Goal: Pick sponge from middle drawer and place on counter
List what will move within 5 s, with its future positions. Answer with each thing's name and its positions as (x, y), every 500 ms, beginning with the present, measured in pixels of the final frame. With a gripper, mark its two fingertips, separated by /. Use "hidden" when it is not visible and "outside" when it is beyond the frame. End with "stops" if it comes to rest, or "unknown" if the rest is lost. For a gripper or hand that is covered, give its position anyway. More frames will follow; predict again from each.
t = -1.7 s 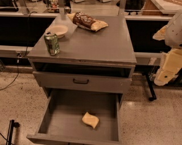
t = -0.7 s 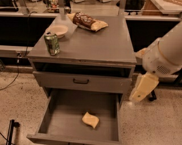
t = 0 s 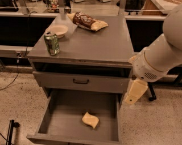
robot gripper with yellow fingers: (129, 61)/(127, 103) (121, 72)/(118, 112) (113, 82)/(109, 121) (110, 83)/(107, 121) (103, 91)/(100, 126) (99, 98)/(95, 130) (97, 99)/(93, 130) (91, 101)/(88, 130) (92, 104)/(87, 132) (93, 106)/(87, 132) (93, 107)/(88, 131)

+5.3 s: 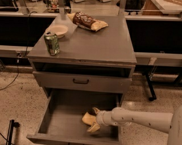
yellow sponge: (91, 120) (90, 120) (90, 120) (90, 118) (92, 116) (99, 111) (108, 103) (118, 88) (124, 68) (117, 54) (107, 47)
robot gripper with yellow fingers: (93, 108)/(88, 131) (91, 111)/(88, 128) (90, 114)/(88, 124) (89, 113)/(88, 122) (91, 110)/(91, 121) (97, 105)/(100, 116) (106, 97)/(110, 109) (116, 81)/(121, 93) (121, 62)/(127, 74) (115, 47)/(116, 57) (107, 41)/(105, 49)

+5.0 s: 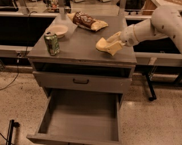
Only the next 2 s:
yellow sponge: (107, 47) (104, 46) (102, 46) (101, 47) (100, 48)
robot gripper with yellow fingers: (107, 41)/(105, 49) (104, 41)/(103, 48) (102, 41)/(100, 47) (103, 38)/(99, 49) (104, 35)/(98, 52)

